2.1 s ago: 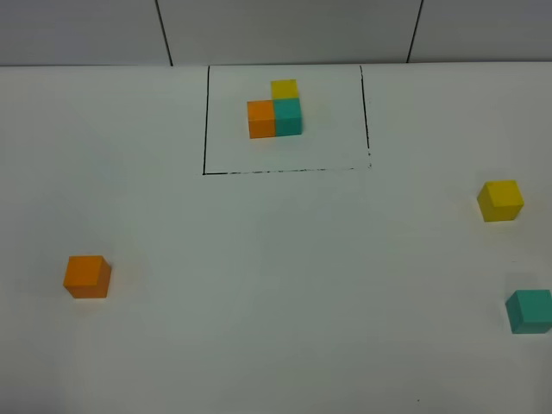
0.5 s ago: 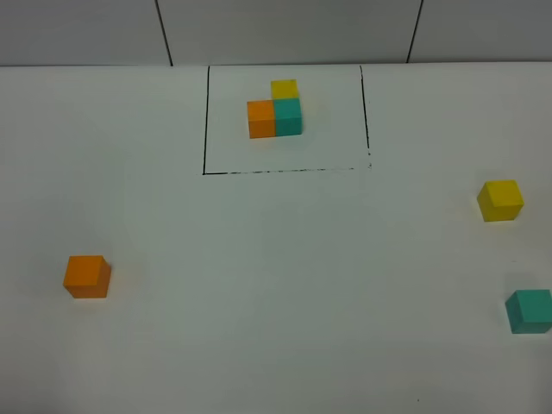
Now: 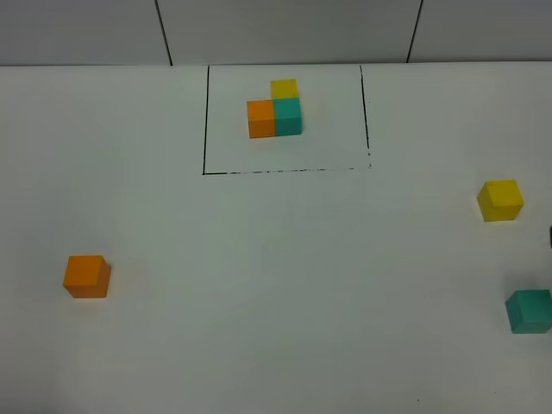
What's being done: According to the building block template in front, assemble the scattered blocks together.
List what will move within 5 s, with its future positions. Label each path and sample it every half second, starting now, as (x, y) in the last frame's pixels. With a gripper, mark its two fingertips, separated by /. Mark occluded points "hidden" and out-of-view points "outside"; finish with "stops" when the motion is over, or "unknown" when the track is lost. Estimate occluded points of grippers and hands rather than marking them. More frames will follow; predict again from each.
yellow cube: (500, 200) (500, 200) (500, 200) (500, 200) (500, 200) (502, 200) (504, 199) hidden hidden hidden (313, 194)
right gripper: outside (499, 216)/(550, 213) (476, 208)/(543, 198) (460, 201)/(536, 186) (461, 201)/(535, 187) (472, 204)/(530, 192) (455, 206)/(489, 192) (397, 207)/(418, 189) (340, 208)/(347, 186) (310, 211)/(310, 186) (309, 211)/(313, 185)

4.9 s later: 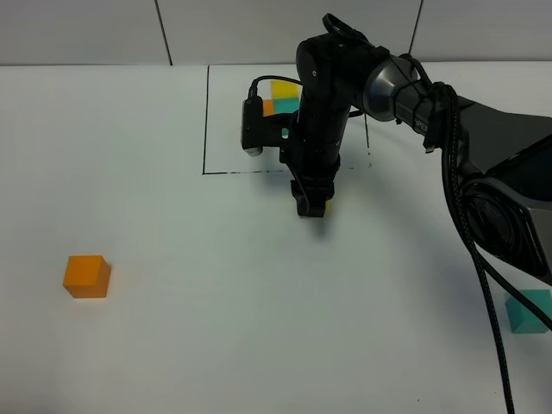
teal cube: (530, 311) (530, 311) (530, 311) (530, 311) (530, 311) (530, 311) (529, 312) (518, 307) (443, 267) (339, 241) (308, 232)
right gripper: (310, 210)/(313, 185) (305, 213)/(313, 182) (319, 203)/(328, 170) (333, 193)/(343, 157) (406, 233)/(434, 202) (477, 292)/(526, 283) (491, 318)/(550, 315) (498, 319)/(541, 316) (422, 279)/(466, 280) (320, 255)/(360, 252) (289, 247)/(327, 243)

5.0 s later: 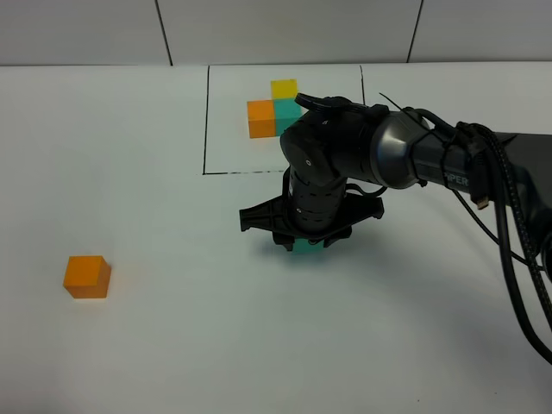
teal cube: (308, 232) (306, 234) (308, 229) (310, 224) (310, 223) (310, 223) (310, 224) (314, 219) stops
right gripper: (289, 247)/(327, 243) (287, 248)/(325, 246) (290, 243)/(327, 242) (292, 239)/(329, 238) (291, 237)/(328, 237) (291, 238)/(328, 237) (292, 239)/(328, 237) (295, 234)/(332, 234) (298, 234)/(334, 232) (298, 225)/(357, 223) (358, 204)/(431, 202)

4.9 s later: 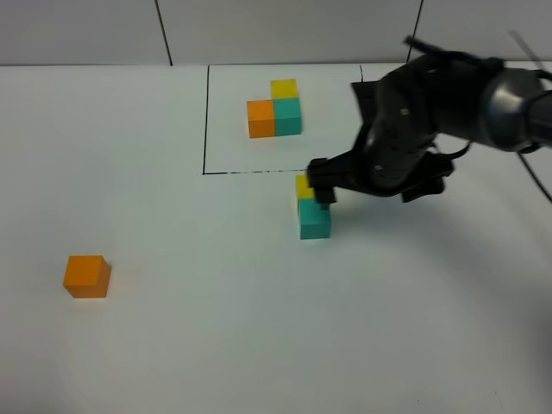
left gripper: outside outside outside outside outside outside outside outside outside (69, 268)/(1, 274) (96, 272)/(14, 277)
right gripper: (325, 202)/(407, 199) (462, 213)/(508, 212) outside outside outside outside outside outside outside outside outside

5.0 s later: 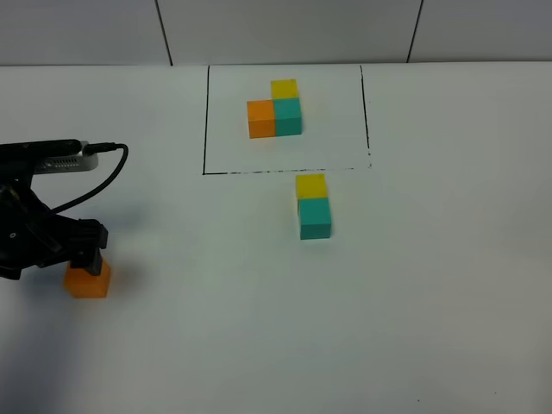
orange cube: (87, 277) (87, 277) (83, 276) (133, 236) (221, 206) (258, 212) (271, 219) (275, 218) stops
left gripper: (95, 271)/(12, 276) (103, 279)/(36, 283) (101, 282)/(54, 284) (144, 247)/(118, 234) (221, 220)/(215, 198) (257, 225)/(256, 202) (271, 231)/(270, 208) (274, 230)/(274, 208) (276, 230)/(276, 208) stops

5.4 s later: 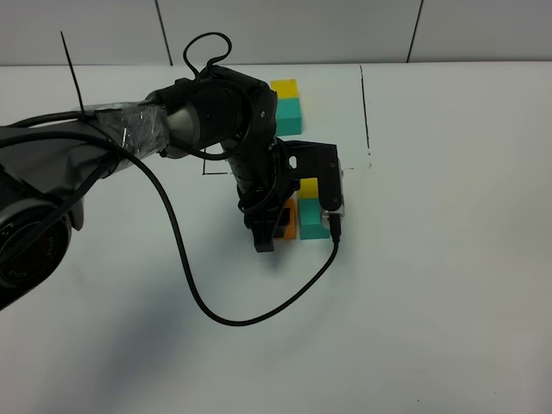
left gripper: (279, 231)/(279, 209) (282, 230)/(282, 207) (283, 229)/(283, 206) (282, 230)/(282, 207) (281, 231)/(281, 208) (281, 231)/(281, 208) (280, 233)/(281, 207) (277, 235)/(279, 200) (272, 236)/(274, 191) (247, 184)/(249, 143) (231, 148)/(233, 110)

